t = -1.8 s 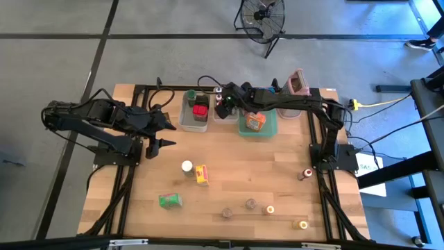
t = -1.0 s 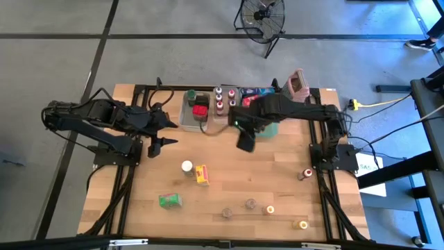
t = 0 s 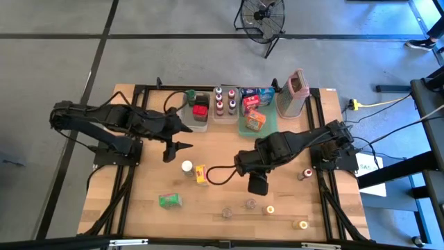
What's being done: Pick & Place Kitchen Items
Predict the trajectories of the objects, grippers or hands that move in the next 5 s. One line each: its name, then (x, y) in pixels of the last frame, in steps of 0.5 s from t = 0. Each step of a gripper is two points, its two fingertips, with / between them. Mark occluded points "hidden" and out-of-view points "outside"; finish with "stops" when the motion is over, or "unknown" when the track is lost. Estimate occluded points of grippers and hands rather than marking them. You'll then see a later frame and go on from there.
robot's left gripper: (193, 132)/(193, 145) (177, 142)/(175, 156) (176, 139)/(173, 152) (175, 141)/(173, 155) (174, 144)/(172, 157) stops
robot's right gripper: (254, 178)/(256, 167) (243, 190)/(245, 179) (236, 195)/(238, 185) (247, 202)/(248, 191) (251, 204)/(251, 193) (252, 208)/(252, 198) stops

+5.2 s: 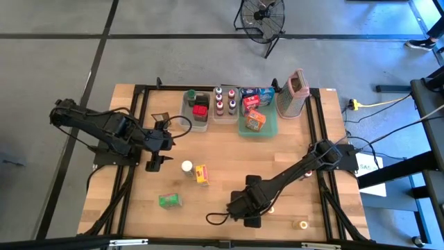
robot's right gripper: (251, 208)/(251, 198) (251, 207)/(251, 197) (251, 209)/(251, 196) (249, 214)/(248, 200) (251, 213)/(250, 199) (250, 213)/(250, 199) (251, 215)/(251, 201) stops

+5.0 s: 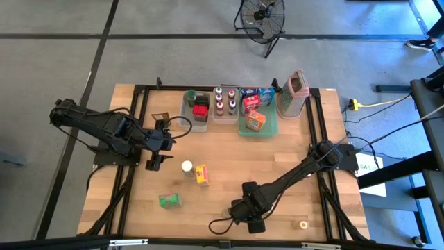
robot's left gripper: (176, 143)/(173, 157) (176, 143)/(174, 156) (176, 144)/(174, 157) (175, 148)/(173, 161) (171, 156)/(170, 169) (182, 147)/(183, 161) (197, 142)/(199, 155) (206, 131)/(208, 144) (211, 132)/(212, 145) (214, 130)/(215, 143) (214, 132)/(215, 142)
robot's right gripper: (252, 217)/(250, 204) (251, 215)/(250, 206) (255, 206)/(254, 197) (246, 190)/(246, 181) (228, 162)/(227, 153) (222, 156)/(220, 147) (218, 151)/(215, 141) (216, 143)/(214, 133) stops

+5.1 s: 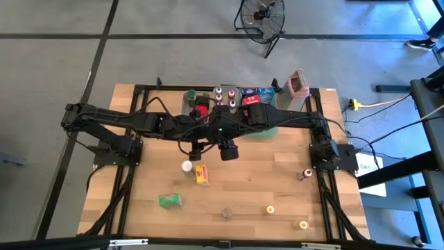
clear spice jar with brown contents: hidden (210, 133) (205, 131) (194, 115) (185, 109) (187, 108) (187, 108) (188, 109) (189, 110) stops
robot's left gripper: (214, 132)/(215, 142) (213, 129)/(213, 139) (209, 127)/(209, 137) (198, 112)/(198, 123) (192, 105)/(190, 118) (193, 103)/(192, 116) (194, 104)/(192, 116) (195, 106)/(194, 118) stops
robot's right gripper: (215, 141)/(213, 131) (215, 134)/(216, 123) (217, 128)/(218, 116) (212, 128)/(214, 115) (199, 131)/(198, 117) (196, 119)/(197, 104) (192, 118)/(195, 101) (189, 116)/(191, 98) (185, 120)/(188, 102) (185, 120)/(186, 106) (185, 120)/(186, 108)

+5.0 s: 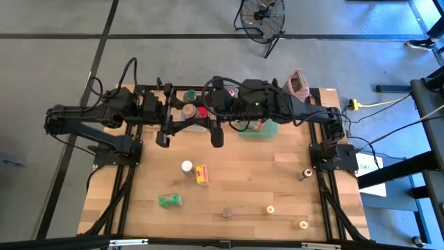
clear spice jar with brown contents: (190, 112) (190, 113) (197, 112) (211, 114) (211, 134) (211, 150) (210, 152) (209, 151) stops
robot's left gripper: (197, 106)/(195, 120) (198, 105)/(197, 122) (195, 102)/(194, 119) (191, 107)/(191, 125) (194, 121)/(190, 138) (201, 137)/(193, 153) (208, 141)/(201, 155) (212, 142)/(204, 156) stops
robot's right gripper: (185, 120)/(186, 108) (185, 119)/(187, 107) (190, 117)/(192, 104) (211, 121)/(212, 112) (210, 147)/(209, 141) (207, 154)/(206, 149) (206, 155)/(206, 150) (204, 154)/(204, 149) (204, 153)/(204, 148) (204, 153)/(203, 148) (200, 149)/(201, 141)

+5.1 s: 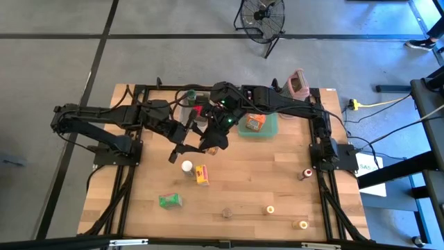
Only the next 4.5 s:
clear spice jar with brown contents: (208, 147) (199, 141) (196, 127) (197, 124) (199, 124) hidden hidden hidden (201, 125) (201, 125)
robot's left gripper: (211, 142)/(206, 152) (202, 136)/(198, 146) (191, 118)/(191, 127) (189, 113)/(190, 120) (197, 114)/(198, 121) (200, 116)/(201, 123) (202, 119)/(203, 126) (203, 118)/(204, 126) (204, 114)/(205, 122) (187, 118)/(187, 128)
robot's right gripper: (200, 148)/(201, 140) (206, 143)/(207, 133) (210, 145)/(211, 135) (211, 162)/(209, 150) (211, 164)/(207, 151) (214, 172)/(208, 158) (217, 172)/(211, 157) (218, 172)/(212, 157) (218, 172)/(212, 157) (219, 177)/(212, 162)

